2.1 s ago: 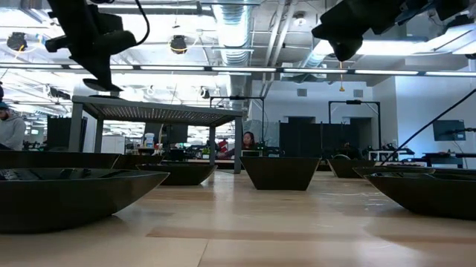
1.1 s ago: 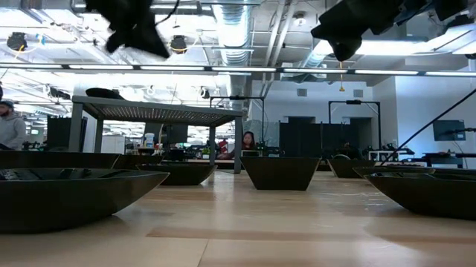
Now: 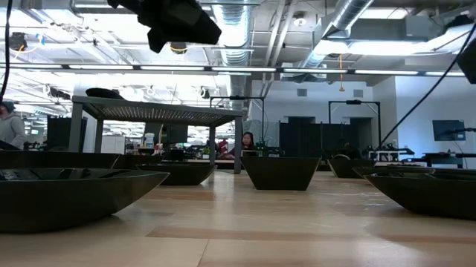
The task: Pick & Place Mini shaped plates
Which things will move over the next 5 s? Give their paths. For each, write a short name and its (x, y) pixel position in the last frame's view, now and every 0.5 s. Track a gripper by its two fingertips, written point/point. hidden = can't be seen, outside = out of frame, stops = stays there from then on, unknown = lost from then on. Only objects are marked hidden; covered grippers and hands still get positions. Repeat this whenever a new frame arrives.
black teardrop dish: hidden hidden (473, 94) (446, 92) (400, 89) (355, 85) (338, 84) (328, 83) (319, 82) (311, 69) (280, 35)
robot's left gripper: (217, 40)/(219, 34) (221, 33)/(223, 26) (222, 29)/(224, 22) outside (286, 19)/outside (311, 49)/(309, 38) (307, 63)/(306, 55) (305, 69)/(305, 64) (303, 67)/(303, 67) (303, 66)/(302, 65) outside
robot's right gripper: outside outside outside outside (378, 93)/(378, 93) (365, 71)/(365, 71) (343, 79)/(343, 79) (348, 71)/(348, 71) (338, 67)/(338, 67) (325, 40)/(313, 50) outside

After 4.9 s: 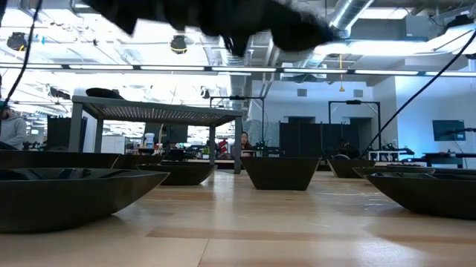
black teardrop dish: (103, 93) (103, 93) (103, 93) (103, 93) (103, 93) (103, 95) (103, 95) (107, 96) (114, 96) stops
black teardrop dish: (301, 33) (193, 44) (115, 62) (100, 78) (100, 83) (101, 86) (102, 88) (106, 92) (113, 95) (115, 93) (115, 90)
robot's left gripper: (295, 14)/(295, 12) (163, 19)/(163, 18) (125, 58)/(125, 58) (102, 80)/(103, 80) (101, 82)/(101, 82) (101, 83)/(101, 83) (102, 83)/(102, 83) (91, 94)/(90, 94) (100, 97)/(100, 97) (103, 96)/(103, 96) (112, 81)/(112, 81)
robot's right gripper: outside (331, 0)/(321, 7) (317, 26)/(310, 31) (317, 25)/(310, 31) (315, 22)/(309, 27) (315, 21)/(308, 25) (315, 21)/(308, 25) (318, 18)/(311, 22) (315, 21)/(309, 25) stops

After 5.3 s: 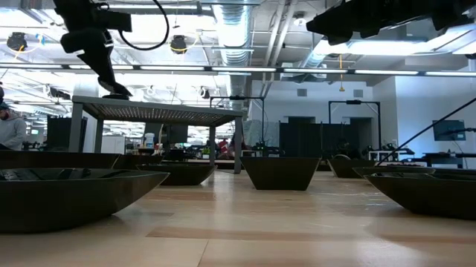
robot's left gripper: (114, 84)/(113, 85) (117, 93)/(117, 94) (133, 75)/(134, 76) (127, 66)/(127, 66) (100, 82)/(100, 82) (98, 89)/(98, 89) (105, 88)/(105, 88) (174, 27)/(174, 26) (170, 104)/(170, 102) (150, 146)/(153, 147) (126, 167)/(128, 169)
robot's right gripper: (314, 23)/(308, 27) (314, 23)/(308, 27) (315, 23)/(308, 27) (316, 25)/(309, 30) (318, 32)/(312, 37) (317, 29)/(310, 34) (313, 18)/(306, 21) (311, 12)/(305, 16) (314, 11)/(307, 17) (315, 12)/(309, 18) (316, 15)/(310, 22)

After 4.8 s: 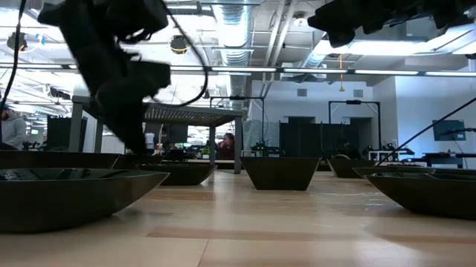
black square bowl: (136, 165) (140, 145) (166, 85) (164, 76) (152, 97) (157, 97) stops
black square bowl: (55, 174) (55, 174) (55, 174) (55, 174) (55, 174) (55, 174) (55, 174) (55, 174) (73, 165) (142, 90) (171, 55)
shallow black oval dish: (177, 174) (177, 174) (177, 174) (177, 174) (177, 174) (177, 174) (177, 174) (177, 174) (183, 174) (191, 174) (193, 174)
robot's left gripper: (140, 155)/(143, 157) (130, 165)/(130, 166) (211, 48)/(211, 48) (157, 87)/(157, 87) (149, 101)/(149, 101) (173, 82)/(174, 81) (132, 63)/(128, 53) (72, 137)/(65, 133) (56, 168)/(50, 167) (171, 35)/(171, 35) (164, 48)/(164, 48)

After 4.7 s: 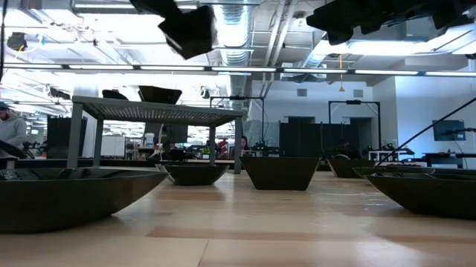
black square bowl: (187, 33) (156, 75) (159, 83) (159, 91) stops
black square bowl: (280, 173) (280, 173) (280, 173) (280, 173) (280, 173) (280, 173) (276, 173) (265, 173) (264, 173) (262, 173) (251, 143)
robot's left gripper: (186, 25)/(186, 25) (154, 70)/(154, 70) (158, 77)/(158, 77) (163, 73)/(164, 74) (186, 33)/(187, 28) (173, 48)/(172, 43) (178, 43)/(177, 35) (194, 29)/(188, 19) (199, 44)/(192, 33) (196, 38)/(187, 27) (214, 99)/(200, 94)
robot's right gripper: (314, 16)/(308, 21) (315, 16)/(309, 23) (311, 20)/(306, 26) (309, 27)/(303, 32) (283, 50)/(272, 59) (286, 146)/(275, 144) (286, 158)/(284, 157) (279, 112)/(279, 112) (282, 162)/(273, 159) (302, 179)/(300, 178) (293, 148)/(292, 148)

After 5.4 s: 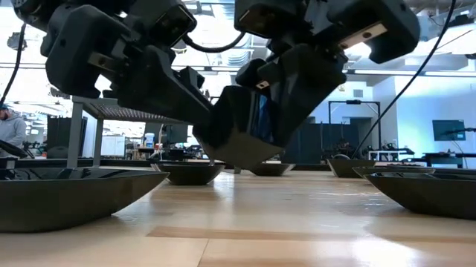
black square bowl: (241, 128) (233, 125) (228, 126) (245, 93) (189, 42) (171, 67) (154, 93) stops
black square bowl: (351, 168) (351, 168) (351, 168) (351, 168) (351, 168) (351, 168) (351, 168) (351, 168) (351, 168) (349, 167) (339, 163)
robot's left gripper: (219, 122)/(209, 121) (214, 116)/(212, 116) (211, 115)/(210, 115) (236, 84)/(236, 84) (193, 33)/(193, 33) (161, 66)/(161, 66) (158, 77)/(160, 77) (191, 4)/outside (203, 30)/(202, 24) (207, 25)/(206, 19) (214, 14)/(212, 5)
robot's right gripper: (283, 132)/(282, 132) (272, 131)/(270, 132) (267, 114)/(257, 117) (315, 17)/(304, 25) outside (321, 3)/(314, 10) (322, 7)/(315, 14) (301, 47)/(298, 51) (343, 143)/(344, 142) (352, 179)/(352, 175) (332, 133)/(332, 133)

